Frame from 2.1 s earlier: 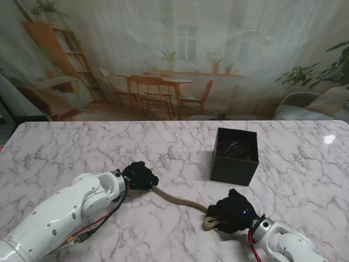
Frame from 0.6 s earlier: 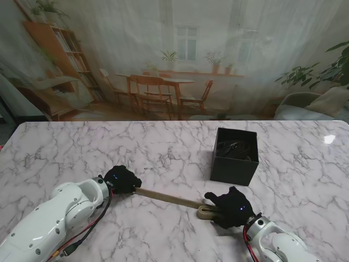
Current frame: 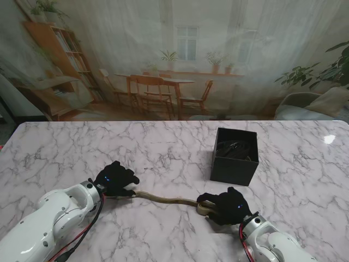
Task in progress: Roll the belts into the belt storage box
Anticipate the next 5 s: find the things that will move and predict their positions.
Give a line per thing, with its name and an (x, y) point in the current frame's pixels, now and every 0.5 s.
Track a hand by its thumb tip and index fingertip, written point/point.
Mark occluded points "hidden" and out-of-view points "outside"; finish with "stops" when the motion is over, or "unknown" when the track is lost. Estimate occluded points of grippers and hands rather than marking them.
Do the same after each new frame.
khaki woven belt: (191, 204) (194, 203) (198, 203) (202, 206) (203, 207) (203, 208) (200, 208) (196, 208) (196, 207) (196, 205) (196, 203)
left robot hand: (135, 194)/(138, 183) (134, 189)/(137, 176) (135, 187)/(138, 175) stops
right robot hand: (207, 216)/(197, 200) (206, 212)/(195, 194) (203, 213)/(200, 205) (210, 233)/(205, 207) (224, 229)/(206, 208) (221, 225)/(205, 214) (217, 227)/(203, 220) (212, 225)/(203, 214) (206, 221)/(194, 204) (200, 218)/(188, 203) (199, 216)/(187, 204)

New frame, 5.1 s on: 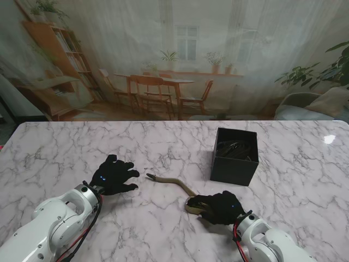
khaki woven belt: (196, 202) (196, 202) (195, 203) (195, 202) (198, 199) (198, 199) (198, 199) (198, 199) (202, 199) (208, 201) (212, 204)
right robot hand: (199, 216)/(187, 204) (199, 214)/(188, 204) (200, 216)/(188, 205) (201, 219)/(189, 201) (202, 220)/(193, 193) (204, 222)/(196, 194) (203, 223)/(201, 193) (201, 221)/(204, 189) (205, 216)/(202, 191) (209, 214)/(203, 197) (207, 215)/(201, 204)

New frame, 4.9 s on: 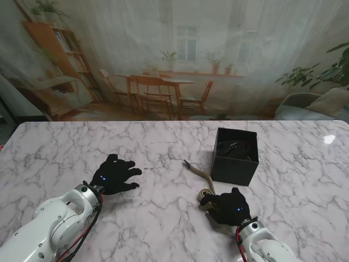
khaki woven belt: (212, 203) (212, 206) (212, 208) (211, 210) (212, 210) stops
right robot hand: (207, 212)/(201, 204) (206, 231)/(203, 208) (219, 235)/(203, 213) (224, 235)/(204, 216) (233, 237)/(207, 216) (221, 232)/(205, 211) (214, 234)/(206, 210) (219, 223)/(215, 202) (224, 212)/(225, 194) (226, 202)/(230, 186) (216, 195)/(223, 184)

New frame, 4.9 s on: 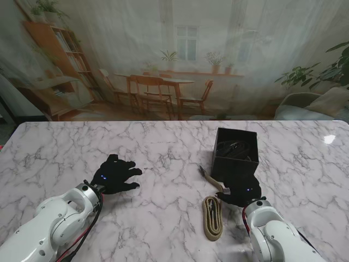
khaki woven belt: (213, 212) (214, 214) (214, 216) (214, 218) (214, 218) (214, 219) (214, 219) (213, 219) (213, 219) (215, 219) (218, 220)
right robot hand: (216, 195)/(224, 183) (218, 198)/(219, 187) (211, 197)/(207, 193) (202, 197)/(198, 191) (190, 207)/(185, 196) (184, 214)/(180, 210) (183, 217)/(179, 216) (182, 223)/(177, 216) (182, 222)/(176, 215) (186, 220)/(183, 219) (193, 227)/(189, 230)

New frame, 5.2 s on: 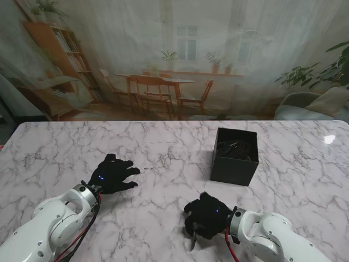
khaki woven belt: (219, 220) (220, 219) (224, 219) (224, 219) (224, 219) (225, 219) (224, 217) (218, 213) (209, 212) (200, 214) (197, 214)
left robot hand: (137, 185)/(140, 172) (137, 185)/(140, 172) (138, 185)/(141, 172) (138, 185)/(141, 172) (138, 185)/(141, 172) (138, 185)/(140, 172) (138, 185)/(140, 172) (140, 187)/(143, 174) (148, 195)/(153, 178) (160, 208)/(170, 183) (167, 214)/(179, 189)
right robot hand: (195, 230)/(191, 234) (189, 238)/(193, 223) (195, 231)/(202, 224) (200, 227)/(205, 220) (210, 228)/(213, 214) (222, 230)/(223, 206) (227, 229)/(227, 201) (220, 223)/(220, 200) (211, 221)/(212, 200) (203, 221)/(202, 200) (201, 222)/(199, 200)

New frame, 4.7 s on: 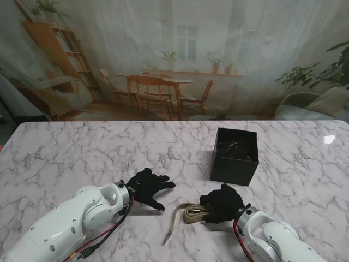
khaki woven belt: (198, 214) (197, 214) (196, 213) (195, 212) (195, 211) (195, 211) (195, 211) (194, 212) (191, 211) (195, 197) (205, 176)
left robot hand: (164, 210)/(175, 186) (170, 217)/(182, 192) (173, 216)/(183, 194) (176, 216)/(184, 197) (179, 216)/(185, 199) (179, 216)/(185, 199) (179, 216)/(185, 199) (179, 216)/(185, 199) (176, 213)/(181, 198) (162, 205)/(166, 191) (141, 194)/(143, 181)
right robot hand: (202, 222)/(201, 200) (200, 222)/(198, 200) (198, 221)/(197, 200) (197, 220)/(196, 200) (195, 219)/(195, 200) (202, 217)/(200, 198) (192, 226)/(196, 197) (189, 230)/(195, 199) (192, 225)/(195, 200) (199, 209)/(201, 187) (207, 188)/(211, 166)

